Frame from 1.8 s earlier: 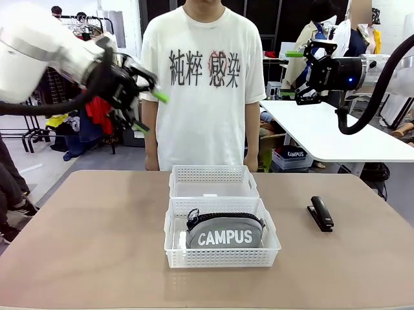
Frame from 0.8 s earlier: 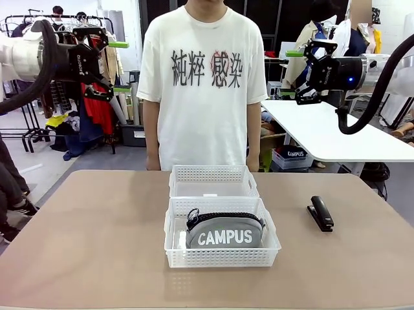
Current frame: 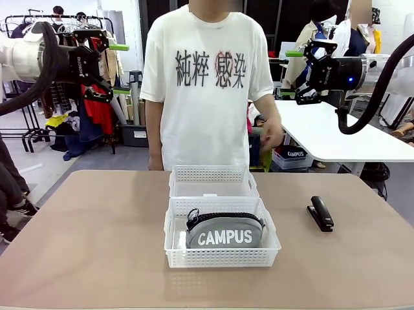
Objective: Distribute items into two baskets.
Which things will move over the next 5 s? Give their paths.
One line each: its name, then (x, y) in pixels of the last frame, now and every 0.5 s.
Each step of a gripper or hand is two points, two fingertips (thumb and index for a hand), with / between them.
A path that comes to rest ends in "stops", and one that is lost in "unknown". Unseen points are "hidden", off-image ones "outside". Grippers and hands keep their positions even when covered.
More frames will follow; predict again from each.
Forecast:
hand on the right: (262, 140)/(261, 152) (292, 166)/(314, 180) (287, 172)/(308, 187) (287, 169)/(308, 185) (288, 170)/(308, 185) (288, 170)/(308, 186) stops
robot's right gripper: (280, 90)/(285, 55) (280, 90)/(285, 55) (280, 90)/(285, 55) (280, 90)/(285, 55) (281, 102)/(278, 70) (299, 118)/(282, 104) (326, 136)/(304, 137) (339, 154)/(315, 157) (338, 152)/(314, 156) (343, 181)/(319, 184) (346, 197)/(320, 200)

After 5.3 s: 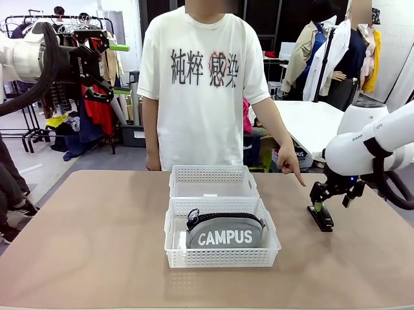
black stapler: (320, 214) (320, 214) (321, 214) (322, 210) (318, 190) (314, 155) (304, 125) (299, 108) (297, 99) stops
hand on the right: (285, 171)/(305, 186) (285, 172)/(305, 187) (285, 173)/(305, 188) (285, 173)/(304, 189) (283, 173)/(301, 187) (272, 171)/(285, 181) (248, 168)/(250, 173) (248, 167)/(249, 173) (245, 151)/(247, 160) (238, 142)/(242, 157) (234, 144)/(238, 162)
robot's right gripper: (345, 205)/(319, 208) (340, 214)/(314, 217) (332, 214)/(318, 215) (329, 212)/(320, 213) (328, 193)/(318, 194) (321, 156)/(311, 155) (309, 116)/(299, 115) (305, 95)/(295, 93) stops

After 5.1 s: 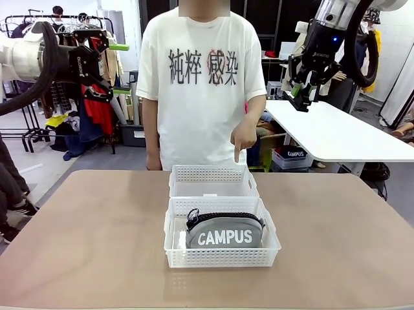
black stapler: (297, 99) (297, 99) (292, 107) (270, 111) (247, 118) (234, 132) (232, 137) (232, 138) (220, 146) (212, 157) (211, 178)
robot's right gripper: (305, 96)/(295, 95) (305, 96)/(295, 95) (301, 104)/(292, 105) (275, 108)/(269, 112) (252, 113)/(248, 118) (238, 133)/(235, 138) (237, 134)/(234, 139) (237, 135)/(234, 140) (225, 143)/(223, 148) (215, 153)/(214, 158) (214, 174)/(214, 179)

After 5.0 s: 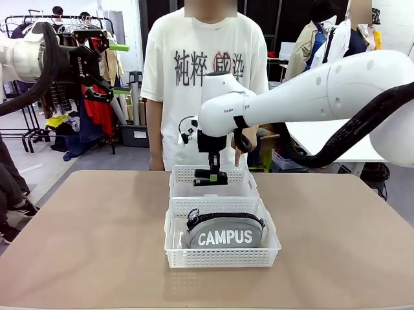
black stapler: (211, 178) (213, 189) stops
hand on the right: (233, 147)/(237, 167) (234, 148)/(237, 167) (234, 149)/(238, 167) (234, 147)/(237, 166) (233, 146)/(236, 164) (232, 145)/(235, 163) (232, 144)/(235, 161) (236, 141)/(236, 157) (245, 157)/(245, 165) (245, 167)/(247, 173) (244, 168)/(246, 175)
robot's right gripper: (214, 174)/(214, 179) (216, 186)/(216, 191) (217, 186)/(217, 192) (217, 180)/(218, 191) (216, 175)/(217, 189) (216, 175)/(217, 189) (215, 175)/(214, 188) (222, 166)/(212, 172) (232, 162)/(218, 166) (231, 165)/(217, 167) (240, 144)/(224, 136)

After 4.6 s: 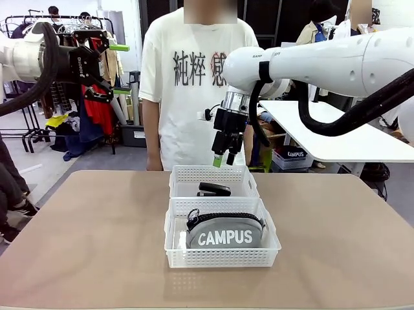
hand on the right: (245, 168)/(246, 174) (243, 168)/(245, 175) (242, 165)/(244, 172) (241, 160)/(243, 167) (245, 160)/(246, 167) (246, 162)/(248, 169) (247, 165)/(249, 172) (248, 168)/(251, 174) stops
robot's right gripper: (231, 164)/(217, 166) (245, 139)/(228, 128) (278, 123)/(261, 101) (296, 109)/(288, 79) (307, 94)/(310, 62) (310, 85)/(316, 51) (304, 77)/(310, 41) stops

